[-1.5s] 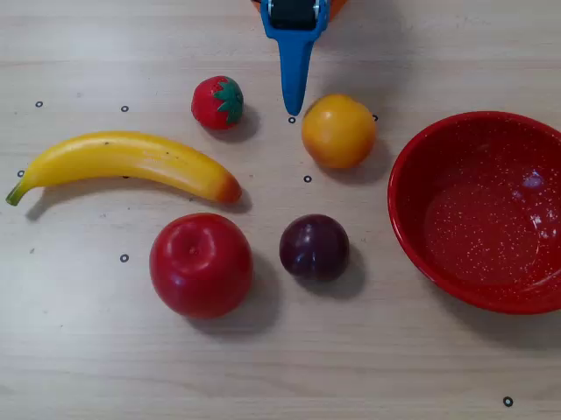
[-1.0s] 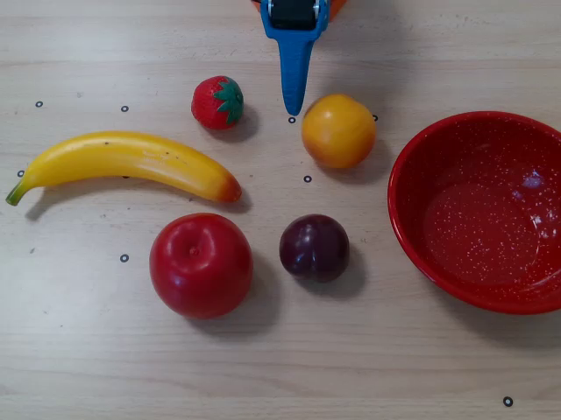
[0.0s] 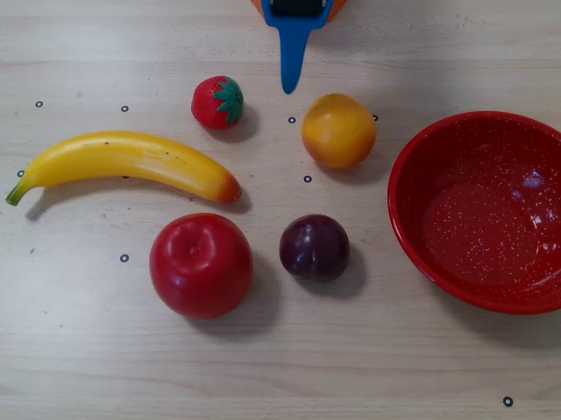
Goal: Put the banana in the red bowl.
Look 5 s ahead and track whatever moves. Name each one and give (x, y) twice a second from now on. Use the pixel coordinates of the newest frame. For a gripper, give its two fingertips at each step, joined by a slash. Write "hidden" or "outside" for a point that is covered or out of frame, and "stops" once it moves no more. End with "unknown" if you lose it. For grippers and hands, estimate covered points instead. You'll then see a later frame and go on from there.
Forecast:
blue robot gripper: (288, 92)/(289, 86) (221, 91)/(225, 78) (154, 91)/(162, 70) (112, 144)/(140, 73) (110, 178)/(147, 83) (128, 198)/(154, 101) (129, 216)/(152, 121) (126, 217)/(148, 126) (127, 213)/(142, 133) (126, 201)/(136, 136) (126, 187)/(133, 134)

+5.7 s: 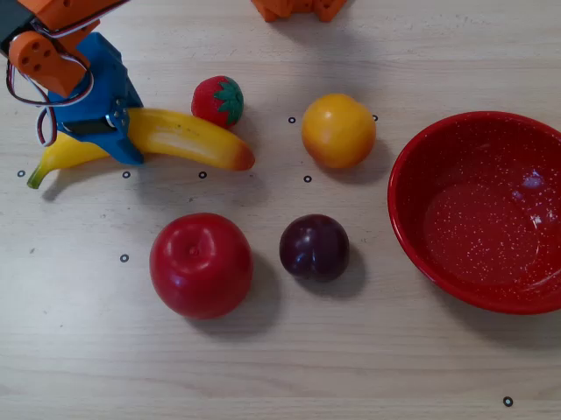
yellow banana: (142, 137) (99, 144) (151, 123) (333, 111) (492, 134) (525, 178) (510, 212) (508, 197) (507, 208) (508, 200) (508, 202)
blue robot gripper: (139, 163)/(143, 116) (100, 171)/(114, 122) (146, 155)/(159, 104) (316, 149)/(305, 98) (470, 174)/(432, 132) (529, 203)/(474, 177) (508, 180)/(454, 153) (381, 101)/(367, 68) (301, 108)/(301, 96) (299, 123)/(300, 116) (300, 116)/(300, 110)

